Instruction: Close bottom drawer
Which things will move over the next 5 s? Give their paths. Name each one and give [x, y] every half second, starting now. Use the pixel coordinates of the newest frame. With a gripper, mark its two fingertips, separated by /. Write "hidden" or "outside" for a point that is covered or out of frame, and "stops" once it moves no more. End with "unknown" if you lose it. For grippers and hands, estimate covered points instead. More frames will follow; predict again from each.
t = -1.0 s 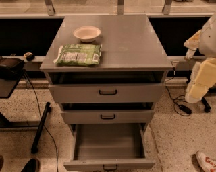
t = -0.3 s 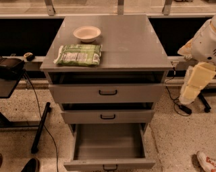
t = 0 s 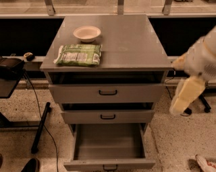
white robot gripper with yellow fingers: [172, 65]/[173, 113] [170, 86]/[165, 134] [161, 101]/[153, 149] [148, 113]/[139, 159] [135, 132]/[130, 171] [135, 129]/[128, 171] [134, 129]/[127, 171] [133, 131]/[126, 170] [132, 133]/[126, 169] [136, 144]/[131, 169] [139, 156]/[136, 170]

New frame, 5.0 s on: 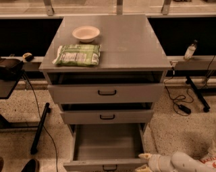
grey drawer with black handle: [109, 147] [109, 147] [109, 147] [109, 147] [109, 147] [109, 145] [109, 140] [109, 136] [109, 132] [109, 130] [109, 130]
white robot gripper with yellow fingers: [139, 156]/[136, 170] [136, 162]/[134, 170] [132, 168]/[132, 170] [128, 167]/[127, 169] [125, 167]/[124, 168] [122, 164]/[121, 166] [120, 156]/[119, 158] [118, 148]/[117, 149] [116, 141]/[115, 142] [117, 140]/[116, 142] [119, 146]/[119, 148]

